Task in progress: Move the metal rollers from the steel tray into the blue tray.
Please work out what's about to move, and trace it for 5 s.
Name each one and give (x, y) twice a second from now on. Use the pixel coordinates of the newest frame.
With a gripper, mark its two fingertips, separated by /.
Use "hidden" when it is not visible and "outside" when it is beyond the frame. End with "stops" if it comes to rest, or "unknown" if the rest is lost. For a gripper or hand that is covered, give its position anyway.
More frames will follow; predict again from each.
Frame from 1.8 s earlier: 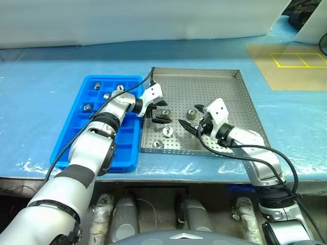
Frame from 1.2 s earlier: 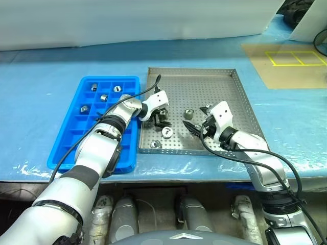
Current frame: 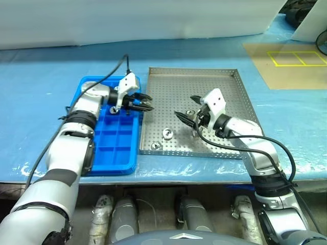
metal roller: (145, 103) (102, 102) (88, 125) (85, 125) (90, 130) (94, 125) (86, 130) (76, 135) (78, 135) (79, 135) hidden
metal roller: (168, 134) (174, 134) (179, 133) (178, 133) (177, 133) (178, 131) (171, 131) (164, 129) (165, 130) (165, 131) (157, 110)
metal roller: (197, 132) (203, 134) hidden hidden hidden (207, 134) (200, 132) (193, 130) stops
metal roller: (156, 146) (162, 145) (167, 145) (166, 145) (166, 145) (167, 143) (160, 143) (153, 144) (152, 144) (151, 143) (149, 143)
metal roller: hidden hidden (227, 115) (226, 114) (225, 114) (226, 113) hidden (205, 108) stops
perforated steel tray: (199, 112) (208, 114) (217, 116) (215, 116) (215, 116) (215, 116) (205, 113) (195, 111) stops
left gripper: (152, 99)/(154, 108) (109, 96)/(112, 107) (95, 119)/(100, 128) (91, 119)/(96, 128) (85, 118)/(96, 131) (109, 92)/(119, 108) (143, 103)/(147, 119) (172, 121)/(170, 139) (171, 125)/(170, 139) (171, 128)/(170, 139) (164, 106)/(164, 117)
right gripper: (190, 97)/(174, 112) (139, 88)/(131, 112) (126, 99)/(123, 122) (133, 97)/(128, 120) (134, 100)/(130, 122) (142, 99)/(136, 120) (174, 101)/(163, 119) (205, 106)/(189, 120) (206, 106)/(190, 120) (207, 105)/(191, 119) (195, 102)/(179, 116)

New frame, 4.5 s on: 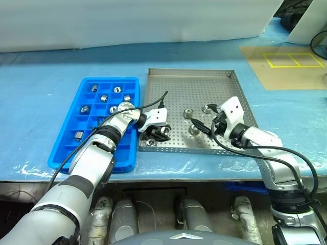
metal roller: (79, 135) hidden (85, 131) (89, 129) (90, 128) hidden (77, 136) (75, 138) (72, 141) stops
metal roller: (165, 131) (157, 110) (111, 110) (106, 112) (106, 119) (107, 118) (97, 122) (93, 125) (89, 127) stops
metal roller: (195, 130) (193, 129) (202, 132) (204, 133) (205, 133) (205, 133) (196, 130) (193, 129) (190, 130) (187, 130) (160, 99)
metal roller: (188, 114) (186, 113) hidden hidden hidden (200, 115) (190, 114) (188, 113) hidden hidden (182, 113)
metal roller: (151, 143) (149, 143) (156, 142) (159, 141) (159, 141) (159, 142) (152, 143) (150, 143) hidden hidden (146, 145)
metal roller: (207, 109) (206, 108) hidden hidden hidden hidden (207, 108) (206, 108) (202, 107) stops
perforated steel tray: (197, 112) (195, 111) (207, 112) (211, 113) (212, 113) (211, 113) (199, 111) (194, 111) (191, 110) stops
left gripper: (171, 128)/(170, 139) (164, 106)/(164, 117) (117, 105)/(121, 114) (111, 107)/(115, 116) (110, 103)/(119, 117) (141, 89)/(150, 105) (179, 101)/(183, 119) (194, 118)/(198, 135) (195, 127)/(201, 140) (195, 125)/(198, 134) (172, 92)/(175, 103)
right gripper: (207, 105)/(191, 119) (195, 102)/(179, 116) (158, 90)/(147, 109) (148, 93)/(139, 114) (151, 95)/(142, 116) (184, 90)/(170, 107) (209, 99)/(191, 113) (234, 112)/(213, 123) (240, 116)/(218, 127) (235, 112)/(213, 123) (203, 98)/(187, 113)

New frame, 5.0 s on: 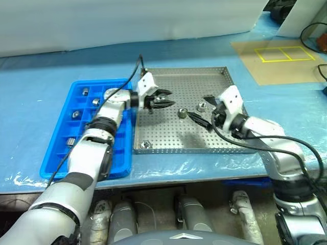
metal roller: (71, 142) (82, 134) (93, 126) (94, 126) (94, 126) hidden hidden hidden hidden (82, 132) (92, 126)
metal roller: (89, 127) (100, 121) (111, 116) (111, 116) (111, 115) hidden hidden hidden hidden hidden (109, 116)
metal roller: (160, 99) (128, 116) (96, 133) (95, 141) (100, 146) (96, 148) hidden hidden (91, 150) (89, 152) (98, 147)
metal roller: (182, 113) hidden hidden hidden hidden (198, 115) (194, 114) (193, 114) (193, 113) (157, 93) (123, 112)
metal roller: (146, 145) (154, 144) (161, 142) (162, 142) (162, 141) (158, 141) (155, 141) (154, 141) (154, 141) (153, 142) (160, 142)
metal roller: (202, 107) (213, 110) (225, 113) (226, 113) hidden hidden hidden hidden hidden hidden (224, 113)
perforated steel tray: (191, 110) (203, 113) (215, 115) (216, 115) (216, 115) (210, 113) (204, 112) (203, 112) (203, 112) (203, 112) (214, 115)
left gripper: (172, 92)/(175, 103) (139, 108)/(143, 119) (106, 125)/(111, 135) (104, 126)/(110, 139) (104, 113)/(114, 133) (140, 103)/(149, 122) (152, 104)/(160, 123) (152, 106)/(159, 125) (149, 106)/(157, 125) (129, 95)/(138, 114) (80, 106)/(95, 122)
right gripper: (203, 98)/(187, 113) (173, 98)/(163, 115) (143, 98)/(139, 118) (146, 99)/(140, 119) (149, 101)/(142, 120) (182, 102)/(170, 117) (194, 105)/(180, 117) (196, 108)/(182, 118) (197, 109)/(185, 116) (154, 88)/(148, 98) (123, 106)/(117, 119)

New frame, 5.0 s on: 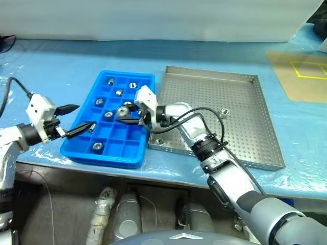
metal roller: (123, 112) (118, 126) (121, 127) (123, 131) (119, 132) stops
metal roller: (160, 142) (165, 141) (164, 141) (161, 141) (157, 141) (157, 142) (149, 144) (149, 139) (150, 137) stops
metal roller: (224, 113) (229, 115) (229, 115) (226, 113) (220, 112) (219, 112) stops
perforated steel tray: (214, 115) (220, 117) (219, 117) (215, 115) (209, 113) (209, 113) (207, 115) stops
left gripper: (80, 106)/(95, 122) (82, 112)/(97, 129) (96, 108)/(109, 125) (125, 103)/(133, 122) (135, 107)/(142, 126) (131, 108)/(138, 128) (129, 109)/(136, 129) (128, 109)/(137, 128) (128, 109)/(137, 128) (128, 109)/(135, 128) (127, 110)/(134, 129)
right gripper: (123, 106)/(117, 119) (116, 120)/(111, 134) (125, 115)/(121, 135) (162, 116)/(158, 133) (170, 125)/(166, 141) (166, 128)/(161, 145) (156, 131)/(156, 148) (156, 131)/(155, 143) (157, 130)/(154, 141) (156, 126)/(153, 144) (148, 126)/(145, 143)

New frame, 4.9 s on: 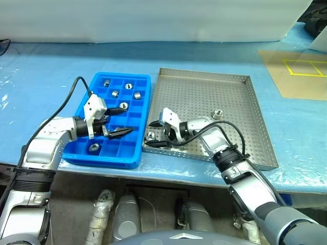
metal roller: hidden hidden hidden (104, 117) (112, 114) (115, 113) (112, 114) (111, 114) hidden hidden hidden
metal roller: (95, 148) (95, 148) (95, 148) (94, 148) (101, 144) (103, 143) (100, 145) (100, 145) hidden hidden hidden
metal roller: (119, 131) (119, 131) (119, 131) (118, 132) (125, 130) (127, 129) (124, 130) (124, 131) (115, 134) (111, 135) (112, 135)
metal roller: (151, 136) (151, 135) (156, 131) (148, 118) (129, 122) (134, 116) (137, 116) (141, 118) hidden hidden hidden
metal roller: (218, 114) (218, 114) (218, 114) hidden (225, 117) (228, 118) (224, 117) hidden (211, 113) stops
perforated steel tray: (207, 116) (207, 116) (208, 116) (207, 116) (216, 118) (218, 119) (214, 118) (214, 118) (204, 115) (200, 114) (201, 115)
left gripper: (127, 110)/(134, 129) (127, 111)/(133, 130) (128, 110)/(133, 130) (120, 109)/(126, 131) (94, 111)/(106, 132) (90, 108)/(104, 128) (101, 107)/(112, 126) (116, 104)/(126, 124) (153, 106)/(160, 126) (164, 109)/(169, 129) (160, 112)/(165, 131)
right gripper: (148, 125)/(145, 143) (148, 128)/(145, 141) (154, 126)/(151, 138) (147, 112)/(144, 125) (128, 117)/(124, 131) (134, 110)/(129, 122) (137, 104)/(134, 120) (158, 83)/(152, 99) (204, 90)/(193, 101) (216, 97)/(204, 106) (215, 105)/(203, 112)

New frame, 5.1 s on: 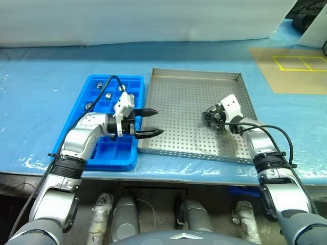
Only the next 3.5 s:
metal roller: hidden hidden hidden (94, 125) (107, 119) (107, 119) hidden hidden
metal roller: hidden hidden hidden (111, 114) (124, 111) (124, 111) hidden hidden
metal roller: hidden hidden (89, 151) (100, 145) (110, 139) (111, 139) (106, 142) (101, 144)
metal roller: (112, 135) (112, 135) (113, 134) (124, 130) (135, 127) (135, 127) (130, 128) (125, 129)
metal roller: hidden hidden (129, 121) hidden hidden hidden hidden (143, 119)
metal roller: (211, 113) (212, 111) (176, 108) (126, 133) (128, 144) (144, 148) (140, 148) (136, 148)
perforated steel tray: (201, 115) (201, 115) (202, 115) (215, 118) (227, 122) (228, 122) (222, 120) (216, 118)
left gripper: (158, 112)/(164, 131) (158, 112)/(163, 131) (136, 108)/(142, 128) (100, 124)/(109, 148) (99, 127)/(112, 149) (108, 121)/(120, 142) (121, 109)/(134, 127) (135, 97)/(148, 111)
right gripper: (215, 106)/(203, 113) (215, 107)/(205, 113) (176, 103)/(168, 112) (126, 127)/(123, 142) (129, 137)/(125, 153) (130, 133)/(134, 157) (158, 109)/(153, 126) (187, 85)/(171, 96)

